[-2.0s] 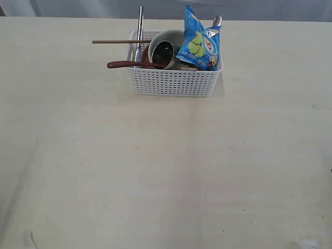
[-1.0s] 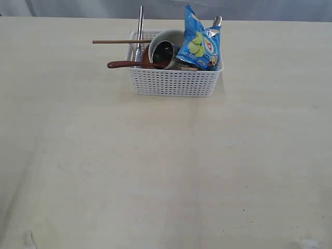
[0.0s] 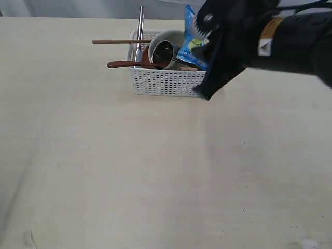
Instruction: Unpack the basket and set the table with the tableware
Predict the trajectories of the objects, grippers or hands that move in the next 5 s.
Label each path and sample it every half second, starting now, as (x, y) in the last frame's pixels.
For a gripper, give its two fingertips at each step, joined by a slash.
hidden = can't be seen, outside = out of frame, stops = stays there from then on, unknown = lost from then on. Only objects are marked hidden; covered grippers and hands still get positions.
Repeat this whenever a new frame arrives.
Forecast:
brown wooden chopstick: (190, 68) hidden hidden hidden hidden hidden hidden (237, 39) (254, 115) (262, 156) (258, 170)
blue chip bag: (200, 42) (200, 42) (200, 42) (200, 41) (200, 40) hidden hidden (212, 39) stops
robot's right gripper: (194, 55)/(207, 37) (169, 85)/(184, 54) (170, 85)/(183, 60) (169, 77)/(175, 66) (169, 71)/(173, 63) (167, 54)/(169, 50) outside outside (279, 68)/(282, 68) (251, 103)/(254, 104) (241, 117)/(243, 118)

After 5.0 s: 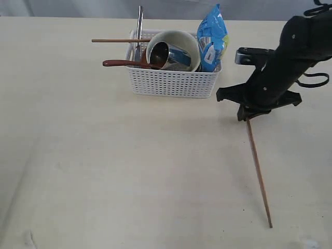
brown wooden chopstick: (258, 170) (255, 158) (243, 159) stops
brown wooden chopstick: (131, 40) (131, 40) (131, 40) (131, 40) (131, 40) (131, 40) (131, 40) (131, 40) (135, 37) (135, 24) (133, 9)
robot's right gripper: (241, 117)/(243, 118) (240, 107)/(242, 107) (232, 99)/(249, 101) (235, 54)/(253, 55) outside (152, 2)/outside (93, 51)/(103, 23) (91, 57)/(96, 28) (103, 42)/(107, 26) (104, 37)/(106, 31) outside

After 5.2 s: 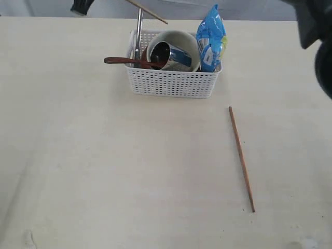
brown wooden chopstick: (133, 3) hidden (310, 54) (290, 101) (269, 147) (257, 164) (251, 161) (253, 160) (247, 160) stops
robot's right gripper: outside outside outside (296, 116)/(301, 116) (260, 113)/(264, 113) (243, 109)/(246, 109) (239, 115)/(242, 115) (233, 115)/(248, 115) (247, 47)/(264, 47) outside outside

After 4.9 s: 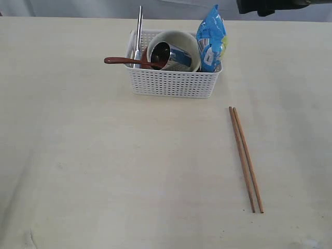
dark red wooden spoon: (136, 62) (136, 62) (136, 62) (136, 62) (136, 62) (136, 62) (136, 62) (136, 62) (137, 58) (136, 52) (135, 41)
robot's left gripper: outside outside outside outside outside outside (86, 13)/(104, 48) (114, 39)/(121, 72) (108, 48)/(109, 70) (105, 54)/(105, 61) (87, 32)/(87, 40)
robot's right gripper: outside outside outside outside outside outside (273, 15)/outside (285, 16)/(309, 3) (282, 13)/(306, 0) (280, 11)/outside (279, 11)/outside

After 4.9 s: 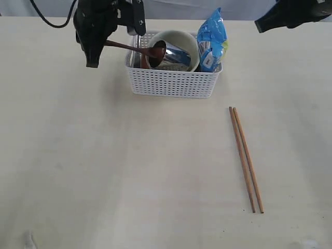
dark red wooden spoon: (133, 48) (142, 20) (146, 15) (153, 12) (164, 5) (174, 7) (199, 22) (236, 48) (243, 47) (244, 57) (244, 63)
robot's left gripper: (90, 42)/(89, 50) (87, 15)/(88, 24) (104, 21)/(105, 29) (113, 30)/(115, 38) (116, 46)/(118, 54) (126, 39)/(129, 47) (146, 54)/(148, 62) (165, 75)/(167, 84) (170, 74)/(172, 83) (173, 74)/(175, 84) (171, 65)/(175, 93)
robot's right gripper: (280, 11)/outside (270, 4)/outside (225, 23)/(236, 12) (174, 67)/(180, 29) (168, 74)/(161, 33) (183, 67)/(180, 29) (177, 66)/(173, 26) (186, 69)/(180, 30) (186, 67)/(182, 31) (186, 55)/(185, 48) (186, 55)/(185, 48)

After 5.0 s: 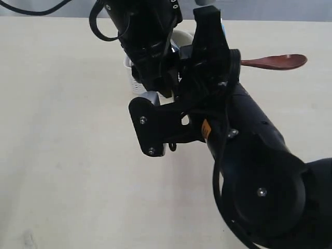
dark red wooden spoon: (244, 63) (283, 94) (314, 120) (305, 129) (297, 120) (270, 134) (261, 146) (239, 163) (232, 160) (230, 157) (230, 157)
robot's left gripper: (170, 63)/(175, 95) (139, 24)/(143, 70) outside/(168, 30) outside/(221, 20) (167, 3)/(167, 3) outside outside outside outside outside outside
robot's right gripper: (186, 55)/(185, 48) (214, 66)/(215, 59) (291, 77)/(298, 74) (279, 99)/(286, 98) (278, 91)/(284, 91) (239, 111)/(244, 111) (247, 118)/(253, 117) (231, 132)/(236, 130) (227, 134)/(232, 132) (220, 132)/(231, 127) (216, 132)/(234, 123)

